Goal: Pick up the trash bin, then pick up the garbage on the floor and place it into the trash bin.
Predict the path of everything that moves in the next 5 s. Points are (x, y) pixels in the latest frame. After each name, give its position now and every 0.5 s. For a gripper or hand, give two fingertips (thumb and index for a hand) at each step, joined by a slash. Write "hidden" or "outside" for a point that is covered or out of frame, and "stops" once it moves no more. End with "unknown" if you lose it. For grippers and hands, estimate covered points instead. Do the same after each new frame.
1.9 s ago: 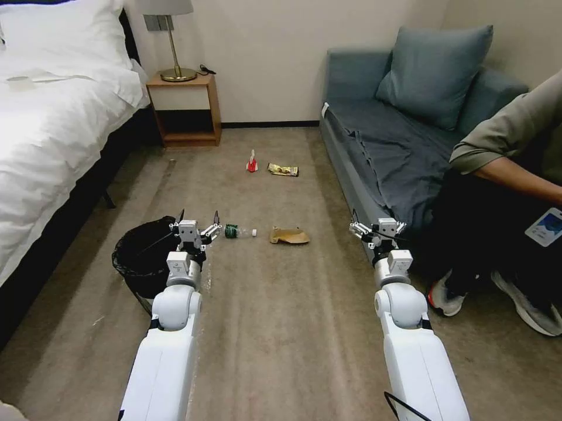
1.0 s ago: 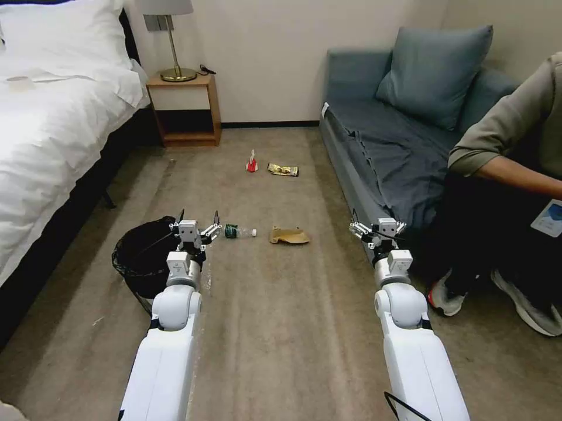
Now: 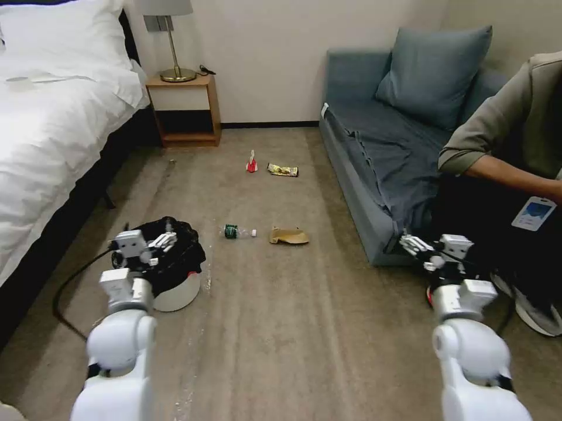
white trash bin with black liner: (159, 264) (159, 264) (159, 264) (159, 264) (159, 264) (158, 264) (157, 264) (154, 266) (149, 274) (141, 271) (136, 266)
robot's left gripper: (125, 228)/(168, 222) (113, 231)/(158, 226) (104, 253)/(144, 239) (90, 277)/(124, 253) (110, 284)/(138, 261) (111, 286)/(137, 261) (113, 286)/(127, 272) (120, 280)/(122, 278) (109, 281)/(111, 280) (92, 270)/(94, 268) (82, 265)/(84, 264)
robot's right gripper: (452, 224)/(407, 220) (466, 224)/(417, 224) (404, 236)/(365, 246) (393, 240)/(355, 253) (394, 246)/(356, 259) (387, 247)/(351, 262) (379, 248)/(343, 263) (380, 248)/(344, 264) (383, 242)/(345, 254) (388, 234)/(348, 244) (393, 234)/(353, 243)

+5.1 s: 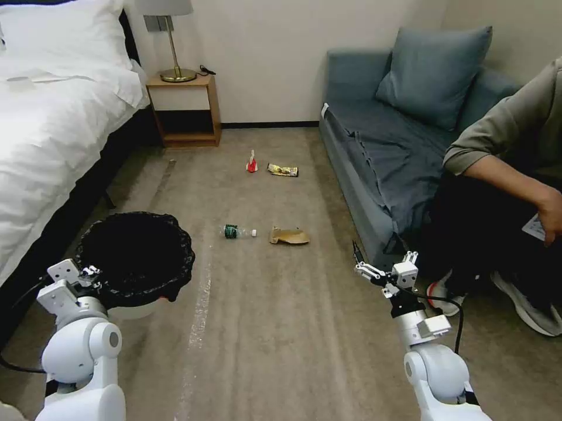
crumpled brown paper: (289, 236) (288, 238) (289, 243) (289, 250) (290, 257) (291, 269) (292, 282) (292, 299) (292, 316) (293, 334) (294, 347)
clear plastic bottle with green label: (237, 232) (236, 233) (236, 237) (235, 244) (235, 252) (234, 262) (231, 275) (228, 292) (224, 308) (222, 325) (220, 337)
human hand: (559, 237)/(549, 245) (560, 240)/(551, 248) (561, 246)/(559, 256) outside outside outside outside outside outside outside outside

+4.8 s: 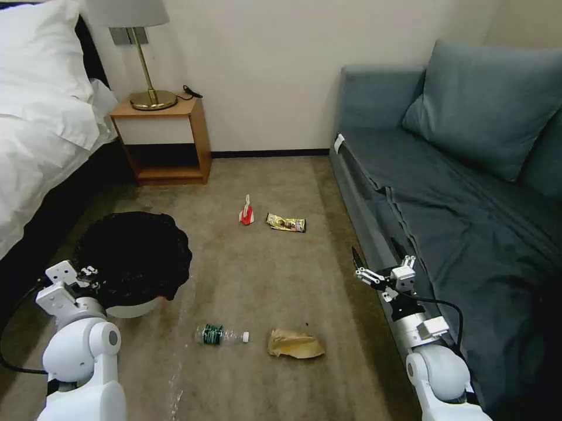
white trash bin with black liner: (133, 264) (125, 270) (118, 278) (130, 278) (129, 278) (133, 275) (140, 269) stops
robot's left gripper: (80, 266)/(82, 264) (70, 273)/(72, 272) (64, 280)/(67, 279) (79, 280)/(81, 279) (74, 282)/(76, 280) (81, 276)/(83, 275) (91, 270)/(93, 269) stops
robot's right gripper: (391, 240)/(353, 249) (360, 225)/(325, 238) (306, 251)/(289, 279) (301, 310)/(298, 345) (285, 329)/(284, 365) (279, 334)/(278, 367) (280, 348)/(279, 362) (283, 355)/(283, 355) (283, 350)/(283, 350) (277, 317)/(277, 318) (280, 331)/(278, 341)

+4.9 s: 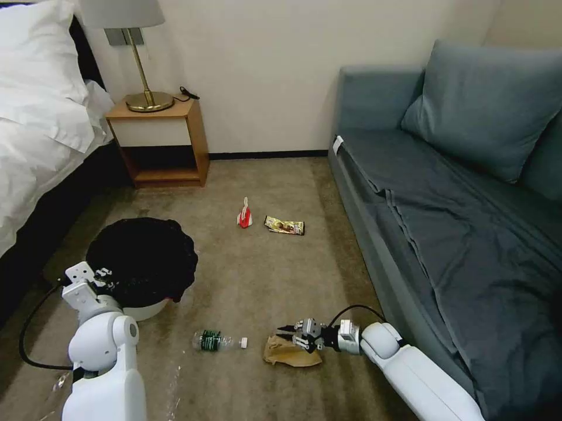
white trash bin with black liner: (141, 268) (142, 270) (143, 271) (146, 268) (147, 268) (149, 269) (156, 269) (169, 262) (174, 260) (178, 259) (182, 259)
crumpled brown paper: (292, 353) (292, 353) (292, 353) (293, 352) (293, 349) (289, 339) (273, 287) (231, 208) (196, 204) (190, 219) (190, 230)
robot's left gripper: (92, 269)/(94, 268) (94, 270)/(96, 269) (94, 271)/(96, 270) (97, 268)/(99, 267) (99, 268)/(101, 267) (101, 268)/(103, 267) (109, 267)/(111, 266) (125, 258)/(127, 257) (130, 256)/(132, 255) (133, 256)/(135, 255) (140, 253)/(141, 253)
robot's right gripper: (280, 331)/(278, 338) (280, 335)/(277, 361) (285, 328)/(281, 360) (290, 334)/(287, 361) (287, 343)/(286, 353) (285, 343)/(285, 343) (267, 283)/(267, 283) (236, 206)/(236, 206) (178, 204)/(178, 204) (196, 222)/(196, 222) (192, 227)/(192, 227)

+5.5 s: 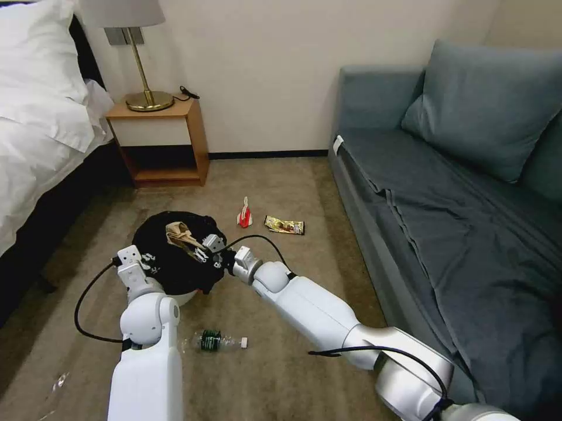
white trash bin with black liner: (179, 259) (178, 259) (176, 259) (175, 259) (173, 260) (170, 261) (166, 264) stops
crumpled brown paper: (185, 240) (184, 249) (182, 257) (181, 265) (180, 266) (178, 267) (174, 269) stops
robot's left gripper: (136, 254)/(138, 253) (136, 255)/(138, 254) (135, 255)/(136, 254) (129, 255)/(131, 254) (129, 256)/(131, 255) (125, 259)/(127, 258) (120, 262)/(122, 261) stops
robot's right gripper: (190, 237)/(185, 244) (194, 230)/(178, 249) (211, 197)/(186, 219) (241, 220)/(222, 242) (248, 275)/(236, 302) (220, 304)/(213, 335) (217, 322)/(214, 355) (229, 327)/(226, 359) (233, 330)/(231, 360) (231, 339)/(229, 351) (224, 336)/(223, 344)

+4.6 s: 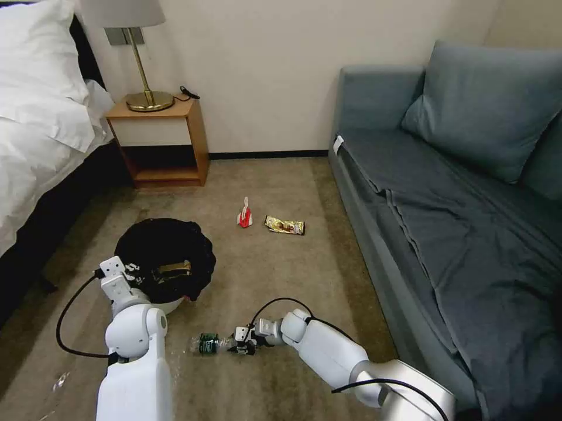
white trash bin with black liner: (164, 266) (164, 266) (163, 263) (162, 261) (165, 261) (168, 262) (170, 261) (174, 261) (173, 261) (173, 261) (178, 255)
crumpled brown paper: (172, 271) (172, 271) (171, 268) (171, 266) (173, 267) (176, 268) (177, 267) (180, 266) (179, 266) (180, 267) (186, 261)
clear plastic bottle with green label: (216, 344) (208, 336) (239, 295) (256, 257) (211, 224) (169, 195) (178, 225) (178, 226) (179, 249) (158, 263) (161, 261)
robot's left gripper: (119, 264)/(121, 263) (119, 264)/(121, 263) (116, 261)/(118, 260) (117, 259)/(119, 258) (121, 260)/(123, 259) (123, 260)/(124, 259) (125, 258)/(127, 257) (129, 256)/(131, 255) (128, 256)/(130, 255) (130, 256)/(132, 256) (134, 251)/(136, 251)
robot's right gripper: (231, 340)/(230, 349) (220, 333)/(219, 340) (243, 303)/(240, 309) (275, 260)/(271, 264) (243, 221)/(238, 226) (185, 206)/(179, 212) (194, 232)/(189, 239) (195, 232)/(189, 242) (197, 226)/(180, 250) (216, 177)/(189, 198) (295, 159)/(263, 169)

